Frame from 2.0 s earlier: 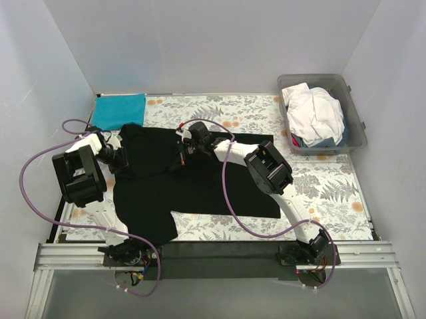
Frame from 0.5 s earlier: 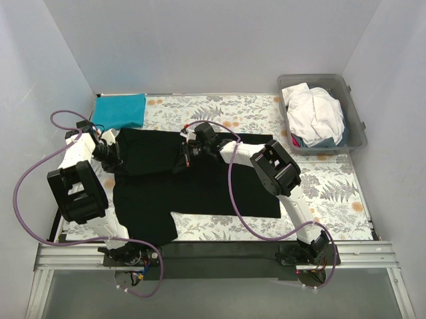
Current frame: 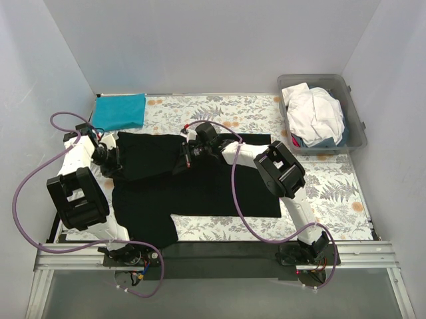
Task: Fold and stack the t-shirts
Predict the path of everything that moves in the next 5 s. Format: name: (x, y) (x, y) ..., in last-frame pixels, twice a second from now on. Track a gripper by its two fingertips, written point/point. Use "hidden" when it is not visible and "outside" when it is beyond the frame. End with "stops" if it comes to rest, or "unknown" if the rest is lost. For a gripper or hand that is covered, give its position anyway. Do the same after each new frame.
black t-shirt: (186, 181) (185, 182) (185, 183) (185, 183) (185, 181) (185, 179) (184, 177) (186, 176) (195, 169) (200, 167) (200, 167)
robot's left gripper: (128, 179)/(129, 178) (127, 183)/(129, 183) (116, 165)/(127, 161) (121, 140)/(128, 135) (120, 145)/(126, 140) (121, 139)/(128, 133) (124, 151)/(133, 147) (132, 162)/(142, 159) (146, 152)/(154, 149) (148, 142)/(157, 140) (139, 192)/(147, 200)
robot's right gripper: (172, 173)/(172, 173) (173, 180)/(173, 180) (187, 169)/(194, 168) (234, 138)/(240, 137) (243, 141)/(248, 140) (246, 138)/(253, 134) (242, 140)/(249, 134) (248, 146)/(255, 141) (260, 140)/(268, 136) (261, 141)/(272, 132) (277, 195)/(281, 184)

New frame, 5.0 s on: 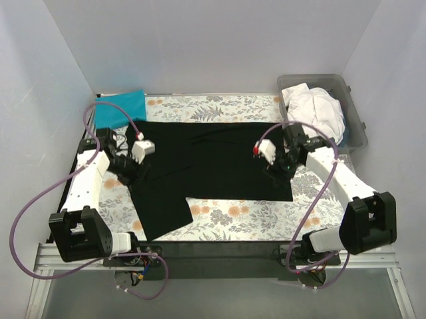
black t-shirt: (200, 167) (200, 167) (200, 167) (200, 167) (200, 168) (194, 173) (193, 169) (192, 159) (193, 157) stops
robot's left gripper: (140, 183)/(148, 190) (134, 195)/(142, 204) (133, 194)/(140, 202) (135, 199)/(140, 209) (136, 200)/(137, 202) (125, 210)/(126, 211) (119, 190)/(120, 191) (119, 165)/(119, 166) (126, 152)/(126, 153) (129, 152)/(130, 152) (129, 147)/(130, 147)
robot's right gripper: (274, 185)/(280, 173) (288, 210)/(290, 199) (290, 201)/(290, 199) (290, 199)/(290, 199) (290, 198)/(290, 198) (288, 197)/(288, 197) (289, 190)/(289, 190) (281, 168)/(281, 168) (276, 152)/(276, 152) (275, 150)/(275, 150) (275, 145)/(275, 145)

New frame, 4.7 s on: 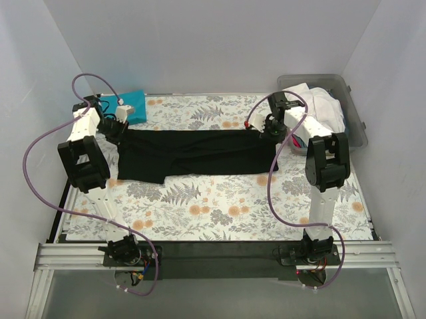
robot's left gripper: (129, 147)/(129, 147) (119, 150)/(127, 151) (120, 175)/(129, 175) (116, 171)/(124, 172) (115, 173)/(123, 173) (118, 174)/(125, 174) (122, 173)/(126, 173) stops
robot's right gripper: (275, 144)/(275, 144) (276, 145)/(280, 135) (274, 166)/(280, 159) (273, 168)/(280, 164) (271, 169)/(279, 166) (270, 163)/(276, 162) (273, 163)/(273, 163) (273, 163)/(280, 161) (273, 162)/(279, 161) (271, 165)/(278, 163) (270, 166)/(277, 165)

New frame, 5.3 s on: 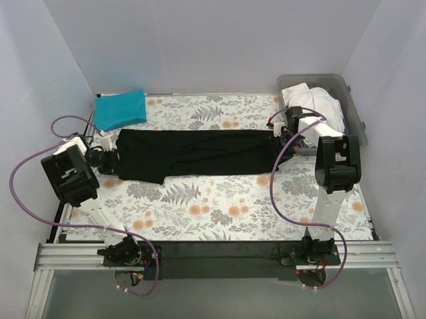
robot's left gripper: (124, 174)/(126, 174) (126, 176)/(127, 176) (125, 183)/(126, 183) (122, 181)/(127, 180) (127, 189)/(132, 187) (125, 188)/(131, 185) (123, 185)/(129, 182) stops
robot's right gripper: (271, 166)/(276, 165) (278, 165)/(278, 165) (282, 173)/(282, 173) (274, 174)/(286, 168) (216, 171)/(223, 164) (170, 204)/(178, 199) (158, 197)/(165, 195) (151, 190)/(151, 190) (161, 193)/(164, 192) (158, 197)/(169, 195) (158, 194)/(163, 193)

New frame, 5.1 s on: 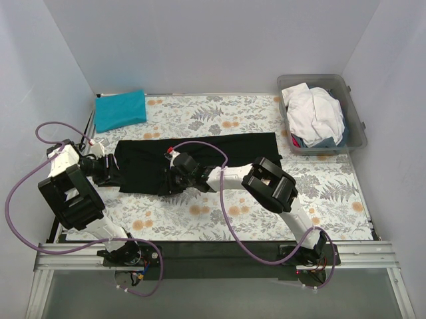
robot's left gripper: (120, 184)/(126, 182) (121, 185)/(127, 182) (122, 188)/(128, 185) (124, 185)/(131, 182) (125, 188)/(132, 185) (125, 192)/(132, 189) (126, 176)/(126, 176) (128, 150)/(129, 150) (131, 146)/(132, 146) (131, 150)/(134, 148) (128, 142)/(133, 139)
robot's right gripper: (159, 194)/(163, 193) (161, 191)/(161, 191) (156, 184)/(156, 184) (154, 172)/(154, 172) (154, 172)/(154, 172) (154, 172)/(154, 172) (154, 170)/(154, 170) (158, 154)/(158, 154) (160, 159)/(160, 159) (169, 152)/(173, 151) (169, 152)/(174, 149)

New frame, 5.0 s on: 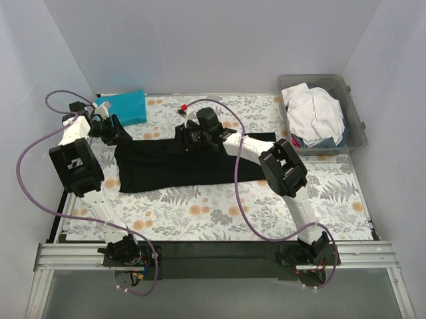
black t-shirt: (197, 161) (197, 161) (199, 161) (209, 184) (215, 191) (216, 192) (216, 192) (207, 171) (205, 167) stops
robot's left gripper: (128, 142)/(133, 139) (139, 165)/(145, 163) (145, 176)/(153, 175) (155, 163)/(163, 162) (171, 130)/(179, 130) (184, 157)/(190, 155) (185, 154)/(188, 153) (188, 132)/(192, 131) (187, 130)/(195, 127) (149, 100)/(165, 103) (161, 198)/(166, 221)
robot's right gripper: (168, 150)/(173, 147) (207, 148)/(212, 144) (245, 169)/(248, 165) (236, 210)/(237, 207) (226, 213)/(226, 210) (216, 146)/(218, 144) (210, 147)/(213, 145) (222, 128)/(225, 128) (223, 118)/(230, 117) (223, 106)/(236, 90) (243, 215)/(240, 195)

